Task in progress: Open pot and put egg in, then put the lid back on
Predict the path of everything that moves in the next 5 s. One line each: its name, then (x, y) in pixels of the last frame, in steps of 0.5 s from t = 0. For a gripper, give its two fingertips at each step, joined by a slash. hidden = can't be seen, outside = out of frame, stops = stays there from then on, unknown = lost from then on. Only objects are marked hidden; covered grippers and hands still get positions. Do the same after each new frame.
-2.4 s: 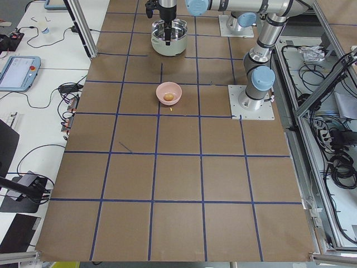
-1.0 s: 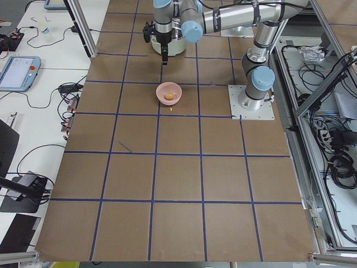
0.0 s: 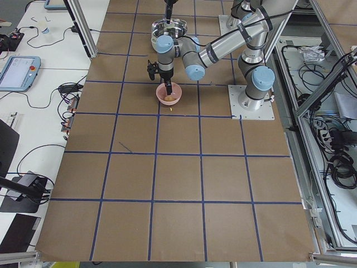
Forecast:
glass pot lid: (169, 27) (169, 27) (169, 27) (168, 24) (165, 18) (162, 11) (161, 6) (161, 3) (161, 0) stops
robot's left gripper: (169, 94)/(166, 83) (170, 96)/(167, 84) (171, 98)/(170, 86) (169, 99)/(169, 88) (168, 99)/(169, 88) (167, 101)/(168, 90) (167, 101)/(168, 91) stops
robot's right gripper: (169, 24)/(170, 17) (168, 25)/(170, 19) (168, 26)/(170, 20) (169, 26)/(169, 22) (166, 23)/(167, 19) (161, 10)/(162, 6) outside outside stops

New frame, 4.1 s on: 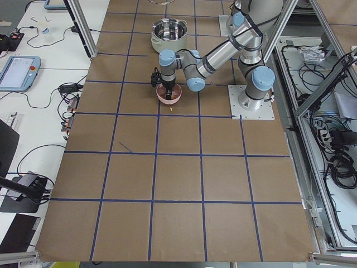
brown egg: (170, 97) (170, 96) (170, 96) (170, 96) (169, 90) (167, 84) (165, 71) (162, 48) (161, 38) (161, 33) (161, 32)
robot's left gripper: (170, 102)/(170, 91) (169, 101)/(170, 91) (169, 100)/(170, 92) (170, 99)/(170, 94) (169, 99)/(169, 93) (166, 94)/(167, 88) (162, 75)/(162, 68) (160, 50)/(160, 43) (160, 39)/(159, 34) (163, 36)/(161, 31) (163, 36)/(161, 31)

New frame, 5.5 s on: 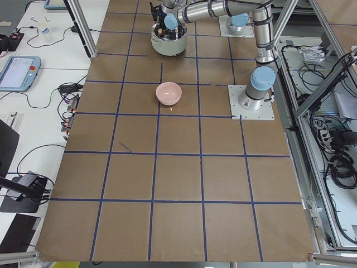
robot's left gripper: (162, 37)/(160, 32) (161, 37)/(159, 31) (159, 33)/(156, 22) (159, 35)/(157, 24) (172, 41)/(171, 29) (177, 44)/(177, 33) stops
robot's right gripper: outside outside outside outside (167, 6)/(169, 3) (168, 17)/(170, 14) (168, 20)/(171, 17) (168, 22)/(170, 19) stops

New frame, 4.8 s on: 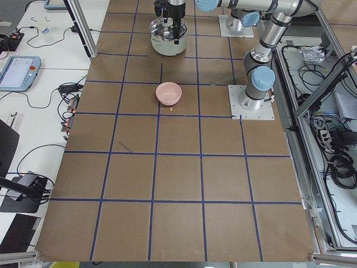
robot's right gripper: (166, 24)/(168, 20) (166, 24)/(168, 20) (167, 24)/(168, 20) (167, 23)/(168, 20) (167, 23)/(169, 20) (168, 24)/(170, 20) (168, 24)/(170, 21) (168, 24)/(170, 20) (167, 24)/(170, 19) (163, 18)/(167, 12) (164, 1)/outside

